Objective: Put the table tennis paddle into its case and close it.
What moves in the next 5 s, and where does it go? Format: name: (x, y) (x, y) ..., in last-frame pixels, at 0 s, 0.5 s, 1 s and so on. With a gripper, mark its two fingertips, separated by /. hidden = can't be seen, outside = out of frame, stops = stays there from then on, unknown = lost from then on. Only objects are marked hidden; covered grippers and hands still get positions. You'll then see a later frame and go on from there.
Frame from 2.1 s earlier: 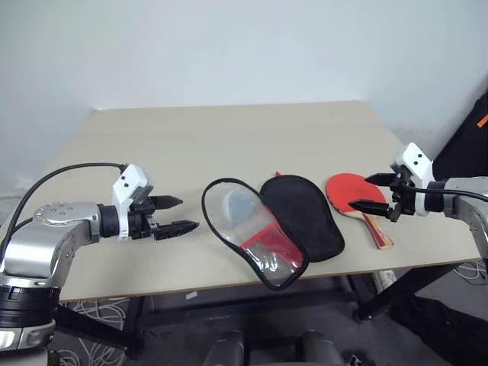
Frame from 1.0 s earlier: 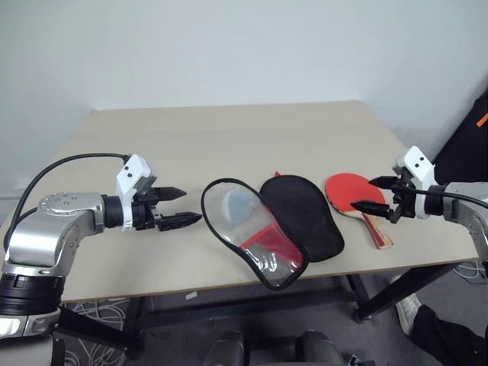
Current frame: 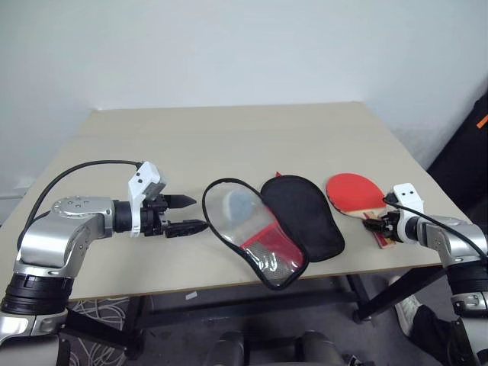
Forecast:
red table tennis paddle: (358, 204) (363, 188) (333, 187) (310, 201) (300, 208) stops
red and black paddle case: (274, 229) (272, 229) (273, 229) (274, 229) (275, 229) (275, 229) (275, 229) (291, 217) (304, 212) (305, 217) (307, 217)
left gripper: (197, 201)/(209, 225) (197, 201)/(210, 224) (197, 200)/(211, 221) (196, 198)/(211, 219) (195, 200)/(208, 218) (192, 207)/(201, 219) (190, 215)/(194, 220) (257, 212)/(259, 215) (293, 218)/(299, 226) (290, 239)/(298, 252) (310, 247)/(312, 251)
right gripper: (371, 219)/(362, 223) (373, 203)/(367, 207) (346, 205)/(339, 209) (324, 219)/(318, 224) (327, 210)/(316, 218) (351, 177)/(332, 190) (374, 144)/(349, 162) (374, 143)/(349, 162) (371, 150)/(348, 173) (362, 164)/(342, 188) (352, 168)/(333, 192)

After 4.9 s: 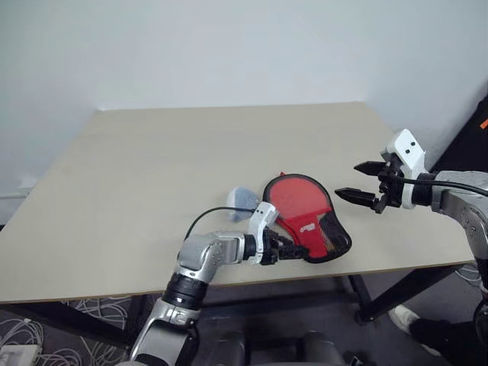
red table tennis paddle: (303, 208) (309, 209) (304, 210) (297, 217) (293, 228) (302, 242) (301, 243) (301, 244) (300, 244) (294, 245) (294, 245)
red and black paddle case: (306, 217) (313, 217) (309, 217) (300, 225) (296, 237) (304, 251) (304, 252) (303, 253) (302, 253) (296, 254) (296, 254)
blue and white plush zipper charm: (242, 204) (248, 204) (242, 204) (239, 205) (238, 206) (242, 208) (242, 208) (241, 209) (239, 209) (233, 211) (231, 223)
left gripper: (307, 249)/(309, 253) (323, 237)/(323, 241) (307, 235)/(308, 239) (290, 247)/(290, 252) (281, 262)/(281, 266) (291, 278)/(291, 281) (292, 264)/(292, 267) (294, 250)/(294, 253) (294, 250)/(294, 252) (288, 254)/(289, 257) (287, 253)/(287, 255)
right gripper: (353, 168)/(334, 191) (348, 169)/(328, 193) (348, 169)/(328, 191) (344, 168)/(325, 191) (340, 168)/(321, 191) (338, 169)/(319, 193) (323, 164)/(304, 186) (307, 158)/(290, 179) (276, 156)/(258, 173) (254, 180)/(239, 197) (247, 202)/(251, 216)

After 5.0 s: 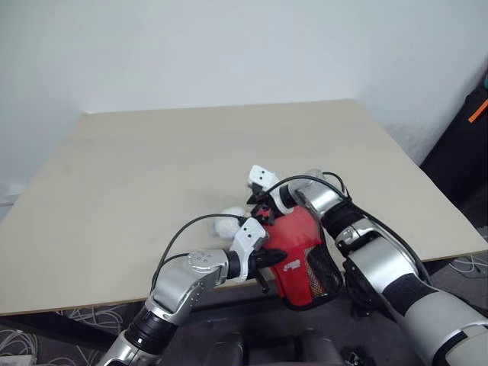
blue and white plush zipper charm: (231, 223) (231, 214) (232, 213) (233, 212) (228, 220) (227, 220) (224, 213) (236, 201) (239, 197) (224, 196) (227, 191)
left gripper: (287, 253)/(287, 255) (284, 250)/(285, 253) (285, 250)/(286, 253) (285, 250)/(286, 253) (284, 250)/(285, 253) (284, 250)/(285, 253) (281, 244)/(282, 247) (280, 236)/(281, 239) stops
right gripper: (247, 202)/(251, 216) (251, 211)/(257, 223) (245, 196)/(245, 209) (241, 184)/(235, 198) (237, 204)/(232, 219) (239, 208)/(236, 217) (233, 205)/(232, 210) (241, 194)/(242, 197) (244, 189)/(244, 193) (227, 187)/(228, 190) (226, 181)/(226, 184)

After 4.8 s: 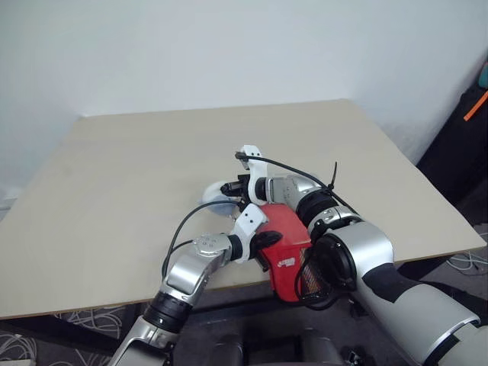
red table tennis paddle: (289, 240) (290, 240) (293, 240) (296, 240) (299, 241) (303, 242) (306, 244) (309, 248) stops
red and black paddle case: (291, 249) (292, 249) (294, 249) (297, 249) (300, 250) (304, 251) (307, 253) (309, 257) stops
blue and white plush zipper charm: (220, 198) (237, 180) (287, 165) (321, 179) (345, 202) (356, 231) (359, 255) (362, 269) (366, 263) (366, 255) (366, 253)
left gripper: (281, 235)/(282, 238) (282, 235)/(283, 238) (283, 235)/(284, 238) (285, 235)/(286, 238) (287, 237)/(288, 240) (290, 238)/(291, 241) (292, 238)/(292, 241) (293, 239)/(294, 242) (292, 236)/(293, 239) (299, 232)/(300, 235) (312, 230)/(313, 233)
right gripper: (220, 188)/(221, 191) (233, 170)/(234, 174) (280, 160)/(281, 164) (325, 174)/(326, 179) (352, 198)/(353, 202) (365, 230)/(365, 233) (372, 255)/(371, 259) (378, 269)/(376, 274) (379, 260)/(378, 265) (376, 250)/(376, 254) (374, 248)/(374, 251)

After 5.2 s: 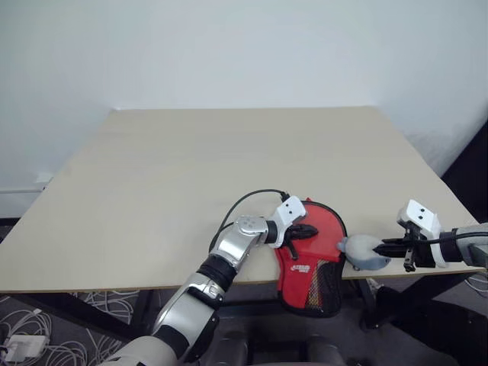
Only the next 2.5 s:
blue and white plush zipper charm: (365, 252) (358, 275) (355, 303) (353, 334) (342, 333) (339, 344)
left gripper: (317, 230)/(318, 233) (318, 230)/(318, 233) (318, 230)/(318, 233) (309, 223)/(312, 229) (271, 183)/(284, 201) (219, 155)/(239, 178)
right gripper: (374, 247)/(373, 250) (371, 275)/(370, 281) (373, 306)/(371, 314) (372, 323)/(369, 335) (350, 258)/(342, 281) (337, 206)/(323, 232)

